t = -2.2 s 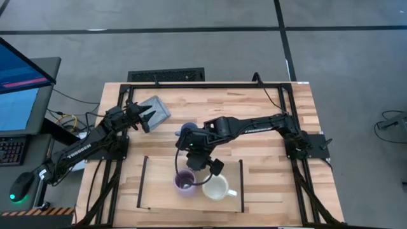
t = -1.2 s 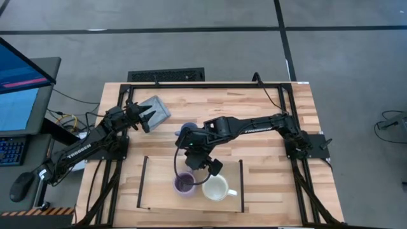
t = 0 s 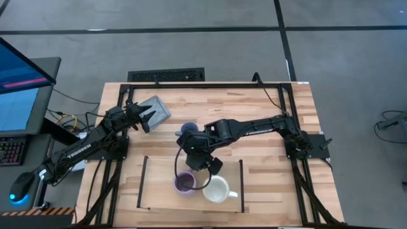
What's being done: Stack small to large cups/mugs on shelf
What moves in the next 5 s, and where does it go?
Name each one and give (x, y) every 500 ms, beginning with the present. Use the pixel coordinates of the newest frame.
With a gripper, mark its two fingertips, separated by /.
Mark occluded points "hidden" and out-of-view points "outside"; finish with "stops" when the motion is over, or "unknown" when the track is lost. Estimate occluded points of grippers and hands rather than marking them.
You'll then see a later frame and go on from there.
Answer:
robot's right gripper: (195, 166)/(188, 160) (191, 167)/(184, 161) (185, 166)/(178, 160) (183, 165)/(176, 158) (187, 166)/(179, 159) (184, 166)/(178, 158) (183, 157)/(178, 149) (189, 141)/(185, 132) (209, 143)/(206, 133) (224, 143)/(222, 132) (228, 128)/(226, 118)

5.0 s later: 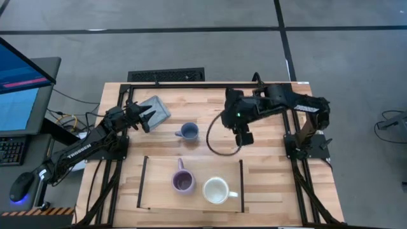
robot's left gripper: (152, 107)/(155, 111) (152, 107)/(155, 111) (152, 107)/(155, 111) (152, 107)/(155, 111) (152, 107)/(155, 111) (152, 107)/(155, 111) (152, 107)/(155, 111) (152, 107)/(155, 111) (152, 107)/(155, 111) (156, 110)/(158, 114) (159, 117)/(160, 122)
robot's right gripper: (228, 128)/(226, 118) (233, 122)/(232, 112) (241, 144)/(240, 134) (247, 142)/(247, 132) (253, 135)/(254, 126) (252, 135)/(253, 127) (251, 137)/(252, 129) (249, 139)/(250, 131) stops

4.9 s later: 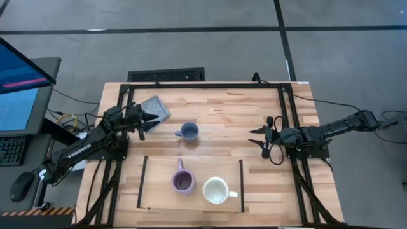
robot's left gripper: (159, 116)/(160, 121) (158, 115)/(160, 120) (163, 117)/(164, 121) (164, 114)/(165, 118) (164, 115)/(166, 122) (165, 117)/(166, 127) (167, 119)/(168, 130) (169, 121)/(170, 132) (169, 122)/(171, 132) (172, 124)/(174, 134) (179, 125)/(180, 135)
robot's right gripper: (248, 140)/(249, 132) (248, 139)/(249, 131) (248, 132)/(251, 124) (249, 130)/(251, 123) stops

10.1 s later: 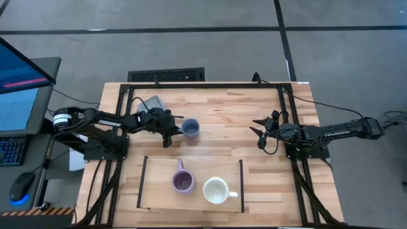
blue mug: (190, 129) (191, 129) (182, 121) (172, 124) (162, 130) (154, 137) (150, 150) (151, 158) (154, 164) (158, 170) (156, 174)
robot's left gripper: (182, 131)/(182, 132) (181, 129)/(182, 131) (174, 121)/(174, 122) (163, 119)/(163, 120) (153, 120)/(153, 121) (143, 136)/(142, 138) (139, 146)/(138, 147) (144, 152)/(142, 153) (149, 159)/(147, 160) (155, 161)/(153, 162) (152, 166)/(151, 167)

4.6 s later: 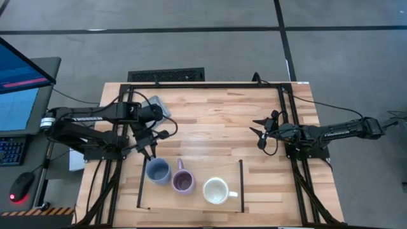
robot's left gripper: (155, 162)/(153, 162) (152, 167)/(151, 168) (154, 167)/(153, 167) (158, 168)/(155, 169) (158, 167)/(156, 168) (159, 167)/(156, 168) (161, 167)/(158, 168) (162, 166)/(158, 167) (164, 165)/(157, 168) (169, 163)/(161, 167) (170, 162)/(163, 166)

